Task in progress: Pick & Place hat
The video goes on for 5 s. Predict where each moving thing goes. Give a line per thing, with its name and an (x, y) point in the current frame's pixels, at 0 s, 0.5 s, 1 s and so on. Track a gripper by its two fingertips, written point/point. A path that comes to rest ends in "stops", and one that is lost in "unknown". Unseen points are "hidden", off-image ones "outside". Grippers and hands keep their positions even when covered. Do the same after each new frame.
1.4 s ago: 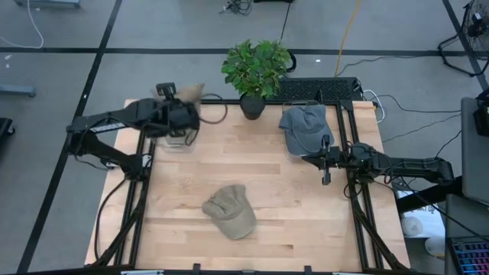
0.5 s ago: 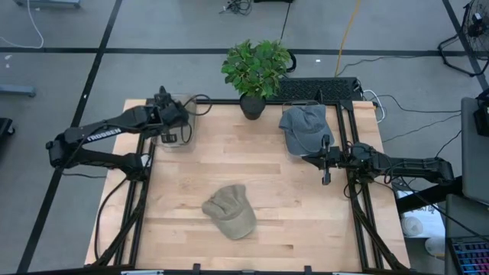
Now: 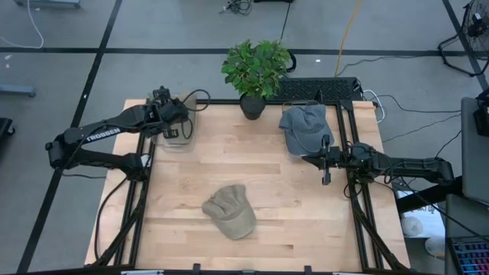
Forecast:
robot's left gripper: (174, 107)/(174, 107) (176, 116)/(176, 116) (178, 120)/(178, 120) (177, 113)/(178, 117) (173, 110)/(179, 118) (171, 120)/(171, 121) (175, 122)/(175, 122) (173, 113)/(177, 118) (180, 128)/(185, 135) (173, 129)/(173, 130) (176, 127)/(176, 127)

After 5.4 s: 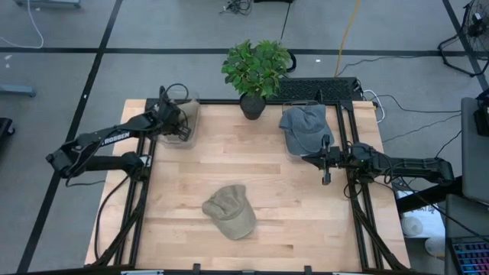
khaki baseball cap: (230, 212) (230, 212) (230, 212) (230, 212) (230, 212) (229, 214) (228, 218) (228, 218) (228, 220) (228, 217) (204, 163)
robot's left gripper: (179, 127)/(179, 127) (179, 124)/(180, 124) (184, 121)/(186, 123) (220, 177)/(220, 186) (232, 197)/(234, 207) (230, 206)/(233, 214) (229, 215)/(231, 224) (230, 212)/(233, 221) (229, 215)/(232, 224) (230, 218)/(230, 219) (209, 169)/(209, 169)

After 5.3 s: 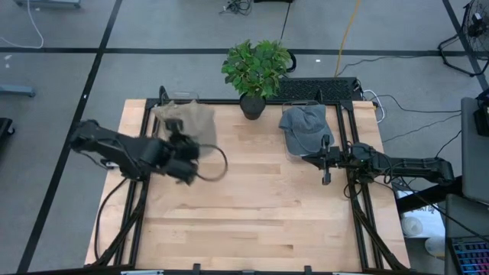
khaki baseball cap: (189, 131) (183, 129) (177, 128) (173, 126) stops
robot's left gripper: (190, 135)/(190, 136) (166, 118)/(166, 119) (175, 127)/(175, 127) (174, 136)/(174, 137) (175, 134)/(174, 137) (188, 127)/(189, 131) (221, 162)/(221, 168) (234, 191)/(234, 196) (246, 168)/(247, 172) (210, 148)/(210, 153) (188, 148)/(189, 152)

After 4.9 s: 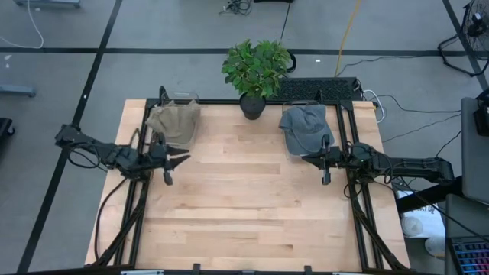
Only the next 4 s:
robot's left gripper: (190, 151)/(191, 156) (188, 151)/(189, 156) (190, 164)/(189, 168) (192, 158)/(192, 162) stops

